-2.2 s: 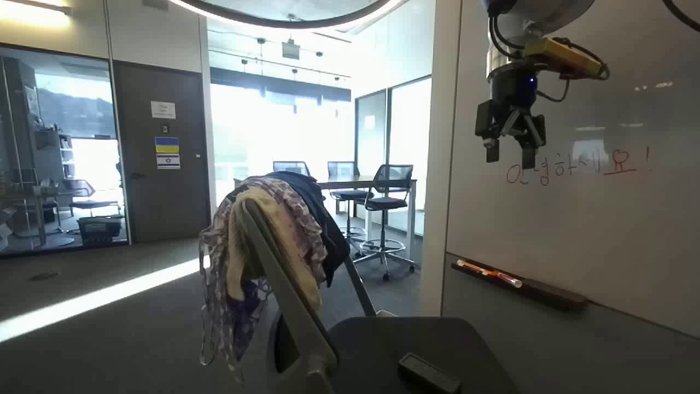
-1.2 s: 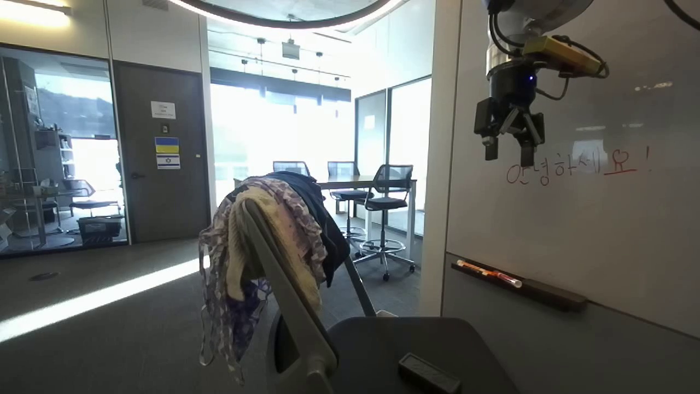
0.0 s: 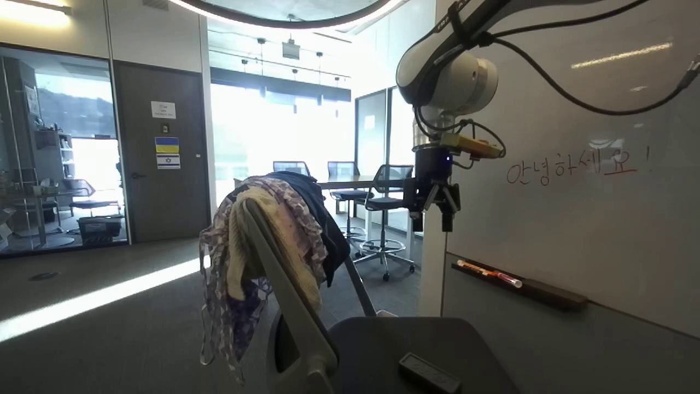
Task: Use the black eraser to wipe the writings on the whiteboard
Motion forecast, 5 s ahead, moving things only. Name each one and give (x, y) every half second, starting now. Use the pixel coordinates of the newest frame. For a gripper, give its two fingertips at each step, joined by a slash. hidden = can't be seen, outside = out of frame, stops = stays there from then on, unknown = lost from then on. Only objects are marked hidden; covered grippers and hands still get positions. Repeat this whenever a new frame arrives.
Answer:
black eraser: (429, 374) (429, 374) (429, 374) (429, 374) (429, 374) (429, 374) (429, 374) (429, 374) (430, 375) (435, 360) (455, 315)
gripper: (448, 232)/(421, 233) (439, 273)/(411, 277) (438, 291)/(410, 297) (440, 310)/(413, 317) (442, 342)/(415, 353) (453, 360)/(428, 374) (453, 363)/(429, 379) (447, 366)/(423, 382) (442, 373)/(425, 385) (438, 368)/(424, 378) (464, 313)/(448, 321)

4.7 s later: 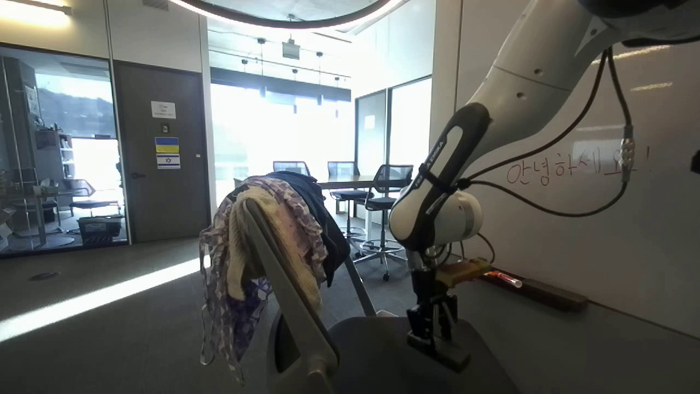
black eraser: (439, 350) (468, 285) (489, 238) (523, 200) (560, 182) (578, 176) (572, 171) (551, 157) (528, 175) (532, 183) (549, 192)
gripper: (447, 348)/(433, 357) (477, 280)/(460, 290) (498, 231)/(480, 246) (531, 192)/(512, 209) (568, 171)/(549, 188) (582, 163)/(564, 180) (575, 158)/(557, 175) (555, 142)/(539, 160) (535, 164)/(521, 180) (528, 173)/(514, 187) (555, 185)/(538, 198)

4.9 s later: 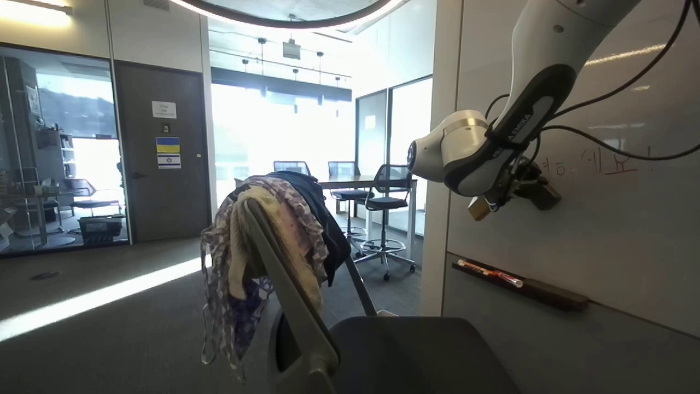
black eraser: (538, 190) (577, 195) (600, 194) (603, 192) (606, 191) (611, 190) (645, 196) (654, 192) (599, 163) (553, 165) (553, 173)
gripper: (544, 181)/(528, 194) (588, 186)/(567, 197) (613, 184)/(588, 193) (611, 179)/(583, 186) (611, 177)/(583, 184) (626, 182)/(596, 188) (672, 192)/(636, 195) (681, 191)/(644, 191) (614, 153)/(585, 153) (560, 159)/(537, 161) (561, 167)/(539, 170)

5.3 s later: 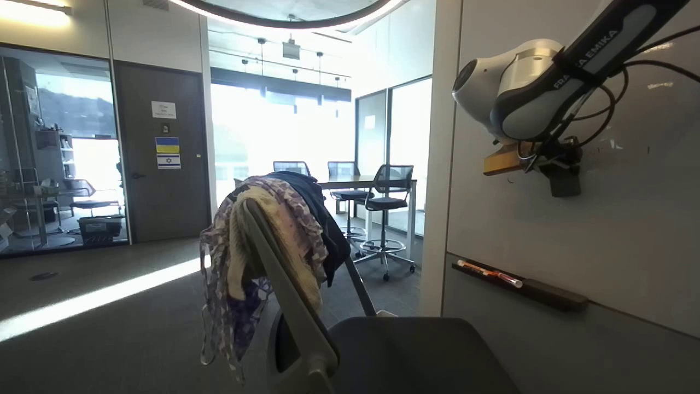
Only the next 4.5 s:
black eraser: (562, 176) (555, 177) (517, 177) (494, 187) (481, 207) (450, 222) (433, 261) (425, 311) (442, 352) (452, 373)
gripper: (577, 170)/(553, 174) (570, 170)/(547, 175) (530, 167)/(510, 173) (499, 182)/(479, 186) (491, 205)/(470, 208) (464, 217)/(443, 218) (424, 259)/(405, 260) (432, 311)/(415, 313) (463, 318)/(444, 323) (479, 284)/(459, 284)

